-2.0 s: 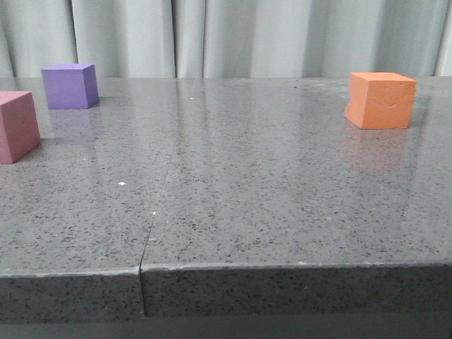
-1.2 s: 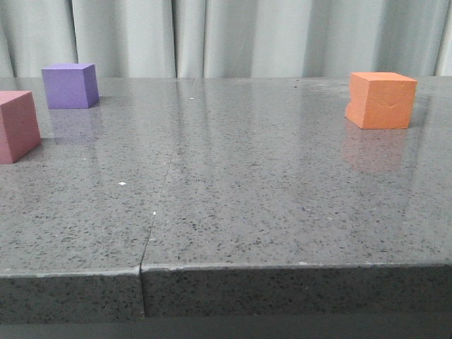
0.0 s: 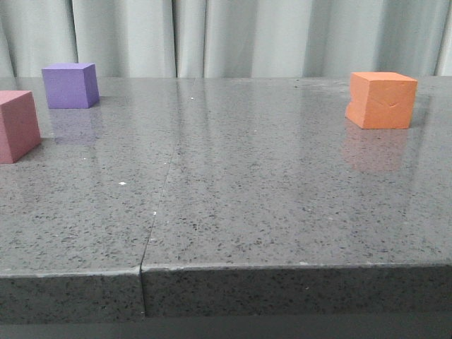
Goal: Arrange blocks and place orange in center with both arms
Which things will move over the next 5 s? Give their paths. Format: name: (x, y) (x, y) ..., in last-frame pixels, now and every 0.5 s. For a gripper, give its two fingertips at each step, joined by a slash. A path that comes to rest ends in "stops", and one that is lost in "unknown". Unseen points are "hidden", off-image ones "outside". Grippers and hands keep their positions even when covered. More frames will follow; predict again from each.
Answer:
orange block: (381, 100) (381, 100) (381, 100) (381, 100) (381, 100) (378, 100) (363, 91) (311, 85) (239, 93) (210, 100) (210, 105)
robot's right gripper: outside outside (390, 21)/(451, 24) (346, 63)/(397, 67) (341, 95)/(390, 97) (347, 95)/(384, 97) (342, 94)/(378, 97) (275, 46)/(311, 54) (191, 72)/(229, 82) (187, 86)/(227, 97) (178, 66)/(227, 81)

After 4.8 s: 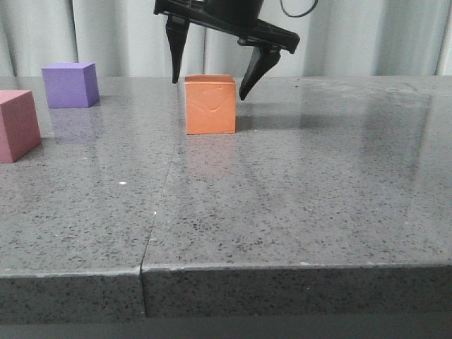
robot's right gripper: (182, 83)/(230, 97) (177, 25)/(227, 43) outside outside outside outside outside outside outside stops

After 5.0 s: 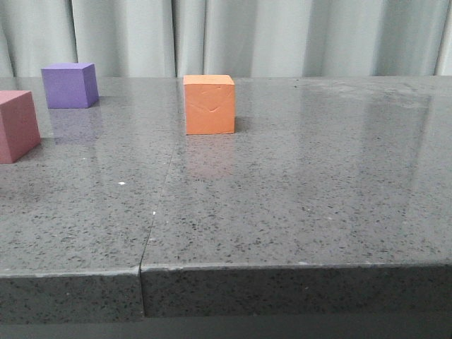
orange block: (210, 105) (210, 105) (210, 105) (210, 105) (210, 105) (210, 105) (210, 104) (208, 101) (186, 82) (121, 62) (70, 74)
robot's left gripper: outside outside outside outside (196, 25)/(208, 45) (206, 60)/(218, 82) (207, 84)/(219, 106) (210, 87)/(218, 102) (176, 55)/(195, 64) (99, 51)/(129, 56) (30, 52)/(64, 56)

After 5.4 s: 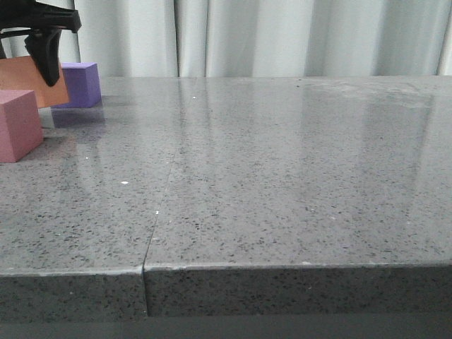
orange block: (30, 83) (34, 90) (39, 97) stops
robot's left gripper: (16, 73)/(52, 75) (23, 83)/(59, 84) (25, 86)/(67, 86) (20, 69)/(66, 68) outside outside outside outside outside outside outside

